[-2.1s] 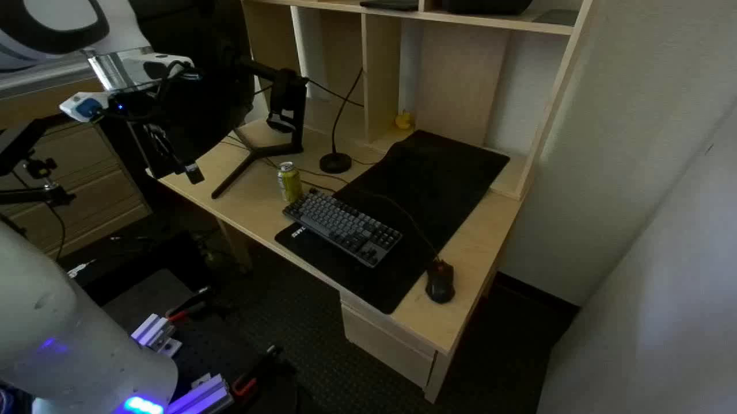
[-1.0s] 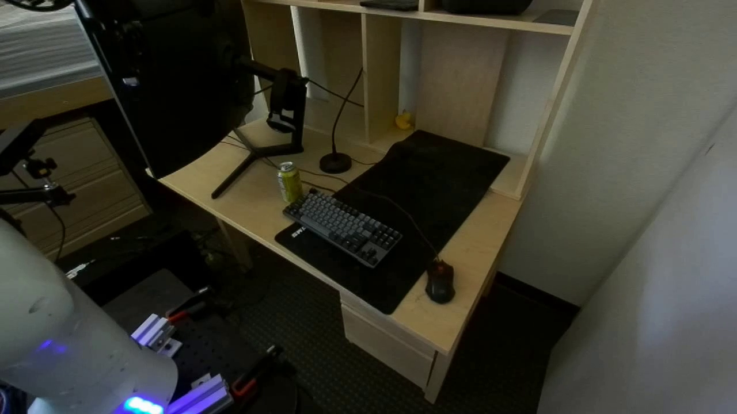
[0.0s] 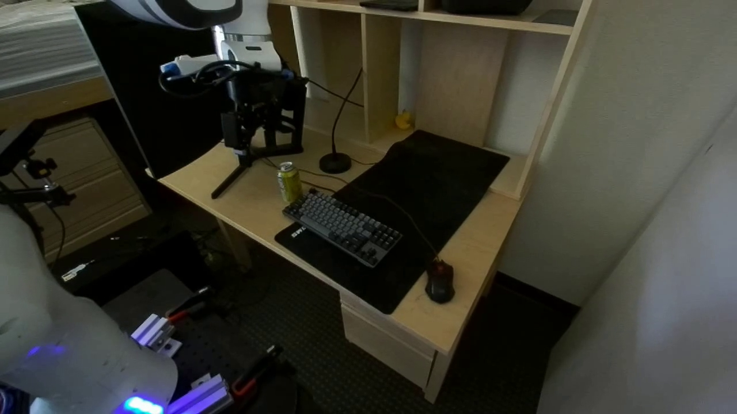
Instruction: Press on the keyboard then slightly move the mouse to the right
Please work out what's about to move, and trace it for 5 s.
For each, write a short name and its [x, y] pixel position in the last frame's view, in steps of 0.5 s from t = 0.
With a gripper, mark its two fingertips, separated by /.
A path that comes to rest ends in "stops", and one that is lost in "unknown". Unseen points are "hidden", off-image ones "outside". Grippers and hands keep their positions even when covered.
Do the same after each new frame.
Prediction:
gripper: [250, 164]/[272, 147] [309, 166]/[328, 148] [352, 152]/[358, 137] [343, 157]/[346, 144] [291, 183]/[291, 168] [280, 190]/[282, 173] [286, 218]/[290, 199] [284, 220]/[291, 201] [281, 218]/[290, 199] [282, 217]/[296, 199] [278, 217]/[296, 201]

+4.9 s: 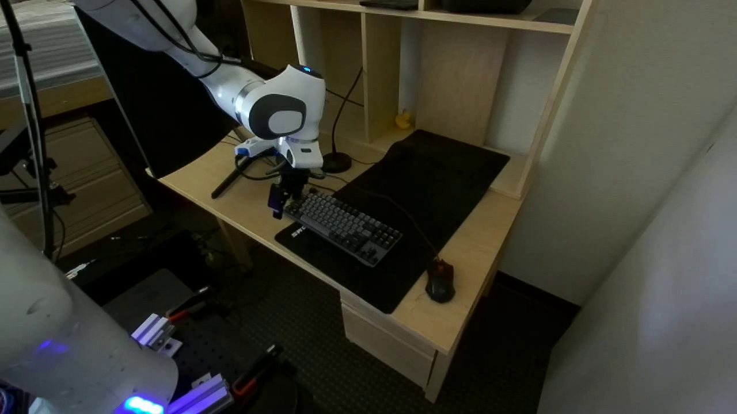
gripper: [280, 217]/[295, 200] [276, 216]/[296, 202] [290, 225]/[312, 211] [294, 229]/[316, 216] [296, 228]/[318, 216] [302, 216]/[323, 205] [305, 208]/[326, 196] [290, 231]/[306, 210] [286, 239]/[303, 217] [299, 239]/[317, 217] [300, 237]/[319, 216]

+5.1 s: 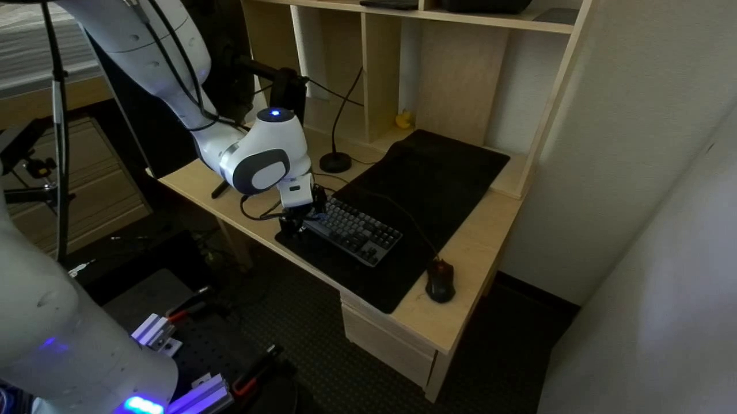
gripper: [300, 237]/[319, 216] [296, 241]/[315, 220] [294, 243]/[314, 223] [293, 243]/[313, 223] [293, 242]/[313, 223] [286, 248]/[307, 230] [293, 242]/[313, 223] [295, 241]/[315, 221] [292, 239]/[313, 220] [291, 239]/[312, 220] [286, 241]/[308, 222]

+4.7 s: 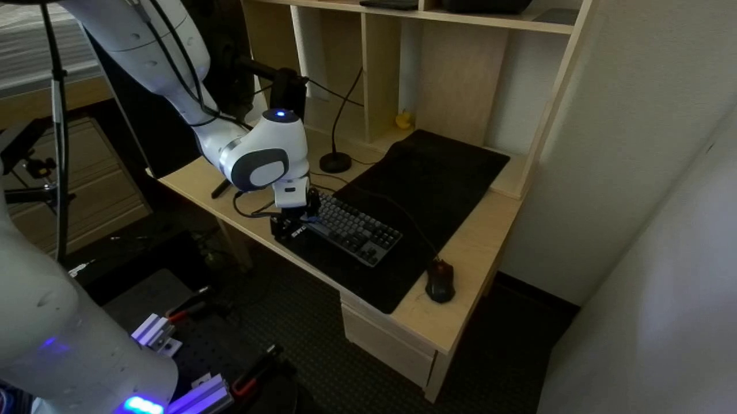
gripper: [289, 241]/[310, 222] [287, 240]/[308, 222] [289, 238]/[310, 220] [289, 238]/[310, 219] [292, 239]/[315, 221] [274, 257]/[301, 240] [272, 235]/[308, 220] [289, 229]/[325, 217] [320, 217]/[355, 209] [311, 202]/[345, 194] [292, 174]/[323, 163]

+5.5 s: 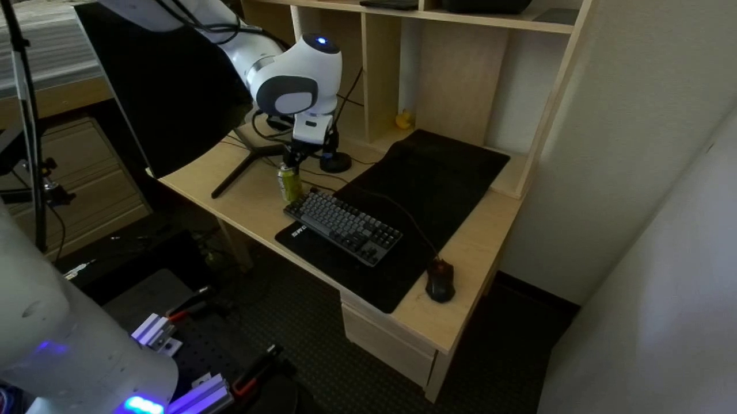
gripper: [298, 173]/[324, 161] [305, 170]/[329, 158] [298, 184]/[320, 173] [306, 183]/[328, 172] [314, 183]/[336, 173] [315, 183]/[336, 173] [315, 184]/[336, 173] [314, 185]/[336, 175] [316, 188]/[338, 178] [320, 176]/[341, 164] [334, 163]/[362, 152]

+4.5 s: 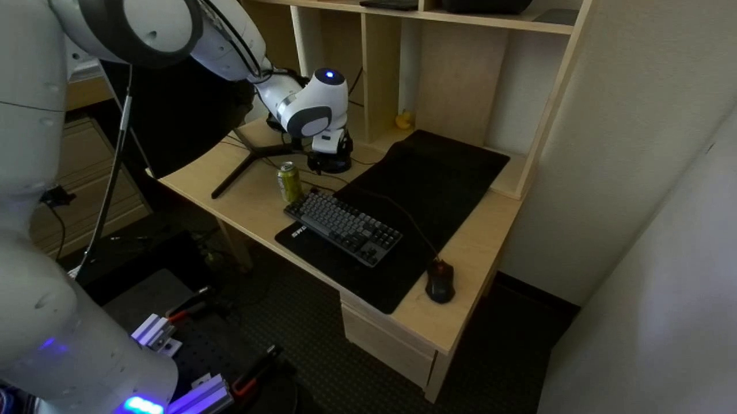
gripper: [320, 173]/[342, 161] [336, 165]/[364, 154] [349, 169]/[378, 159] [407, 206]/[443, 201] [407, 217]/[442, 218] [405, 228]/[439, 233] [391, 239]/[422, 255] [392, 237]/[420, 256] [406, 235]/[427, 261] [406, 234]/[424, 260] [413, 236]/[430, 262]

